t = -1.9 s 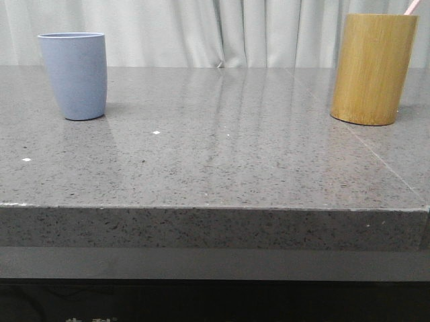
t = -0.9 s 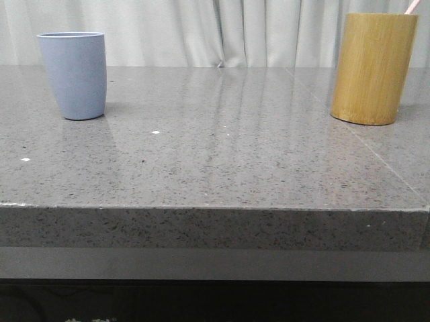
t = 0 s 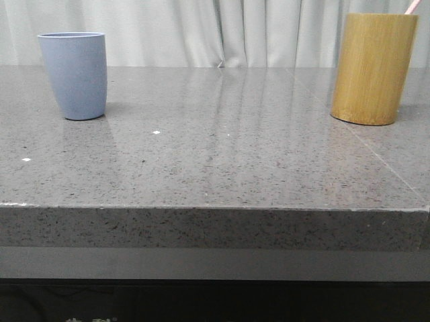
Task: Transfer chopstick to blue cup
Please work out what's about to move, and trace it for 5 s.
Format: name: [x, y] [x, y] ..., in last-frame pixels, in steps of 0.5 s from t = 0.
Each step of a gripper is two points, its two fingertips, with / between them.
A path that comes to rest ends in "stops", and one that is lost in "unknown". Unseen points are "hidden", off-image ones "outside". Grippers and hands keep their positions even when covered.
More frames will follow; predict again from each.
blue cup: [76, 75] [76, 75] [76, 75] [76, 75] [76, 75] [87, 68] [140, 36] [200, 43] [226, 70] [226, 77] [225, 77]
black gripper: outside outside outside outside [30, 41]/[76, 45] [44, 56]/[55, 57] outside [196, 42]/[206, 43] [197, 47]/[211, 47] [196, 37]/[221, 38] outside

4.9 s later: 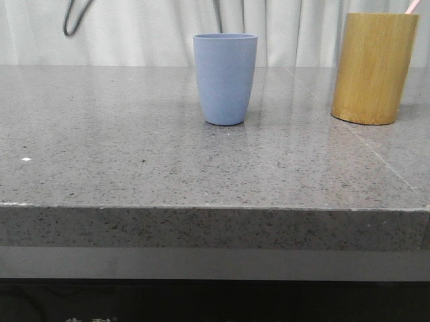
pink chopstick: [388, 42] [388, 42] [389, 41] [392, 39] [395, 18] hidden hidden [224, 12] [233, 33] [243, 38] [245, 38]

